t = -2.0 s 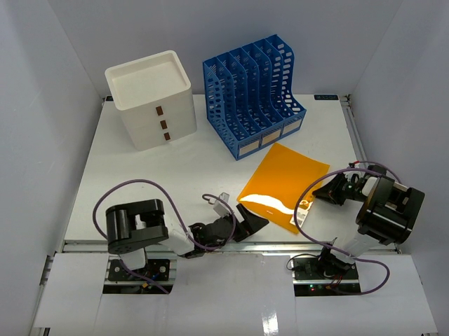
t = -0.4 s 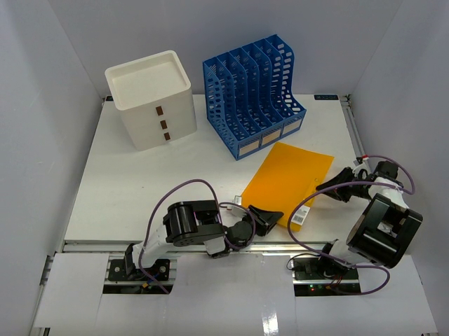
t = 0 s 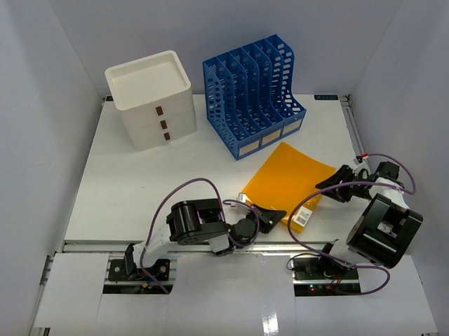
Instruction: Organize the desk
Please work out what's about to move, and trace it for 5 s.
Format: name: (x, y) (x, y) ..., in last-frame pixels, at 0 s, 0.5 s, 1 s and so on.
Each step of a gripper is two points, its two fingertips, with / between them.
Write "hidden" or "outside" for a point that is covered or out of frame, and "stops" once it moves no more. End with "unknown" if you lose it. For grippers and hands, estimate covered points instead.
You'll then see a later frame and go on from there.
orange plastic folder: (289, 186) (296, 188) (308, 175) (310, 171) (308, 165) (303, 148) (297, 132) (280, 102) (262, 67) (252, 63) (243, 66)
robot's left gripper: (286, 212)/(286, 212) (293, 214)/(293, 214) (305, 200)/(305, 200) (307, 200)/(307, 200) (303, 201)/(303, 201) (297, 210)/(302, 201) (276, 214)/(286, 213) (223, 205)/(239, 210) (203, 207)/(221, 212) (200, 207)/(218, 212) (199, 206)/(217, 212)
robot's right gripper: (316, 186)/(321, 191) (319, 185)/(325, 193) (335, 181)/(343, 194) (329, 182)/(332, 192) (326, 181)/(326, 183) (323, 177)/(324, 178) (329, 153)/(331, 152) (301, 105)/(304, 103) (277, 81)/(280, 78) (274, 80)/(277, 78) (262, 85)/(265, 82)

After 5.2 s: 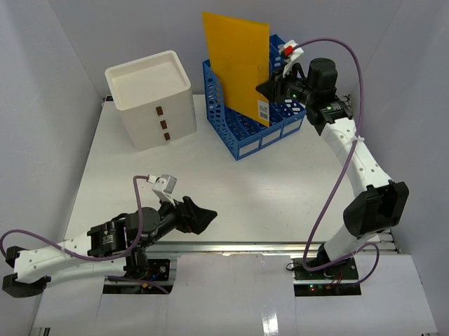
orange plastic folder: (239, 68) (237, 77) (236, 75) (234, 79) (231, 82) (229, 82) (228, 82) stops
robot's right gripper: (257, 87)/(259, 85) (253, 98)/(256, 95) (250, 97)/(253, 95) (247, 98)/(250, 96) (241, 105)/(244, 103) (239, 104)/(241, 102) (237, 105)/(239, 102) (235, 106)/(237, 103) (237, 106)/(239, 104) (239, 98)/(241, 96) (236, 101)/(238, 99)

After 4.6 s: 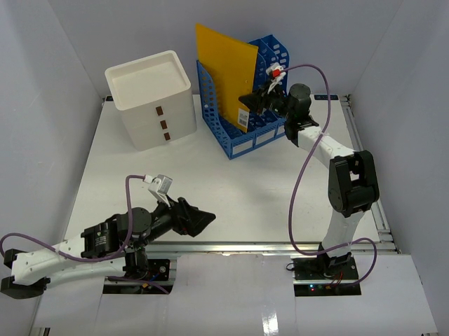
orange plastic folder: (227, 76) (225, 81) (226, 83) (227, 80) (226, 83) (223, 86) (221, 94) (221, 98) stops
robot's left gripper: (199, 208)/(215, 215) (200, 209)/(215, 216) (200, 210)/(216, 216) (201, 211)/(217, 217) (202, 211)/(218, 217) (202, 212)/(218, 218) (202, 212)/(218, 218) (200, 211)/(216, 216) (194, 202)/(210, 209) (184, 187)/(201, 197) (189, 184)/(212, 196)
robot's right gripper: (239, 98)/(241, 96) (236, 101)/(238, 100) (235, 104)/(237, 103) (236, 102)/(238, 99) (233, 106)/(235, 104) (231, 108)/(232, 106) (232, 121)/(234, 118) (232, 125)/(240, 111) (254, 132)/(268, 112) (283, 165)/(301, 150) (286, 177)/(304, 165)

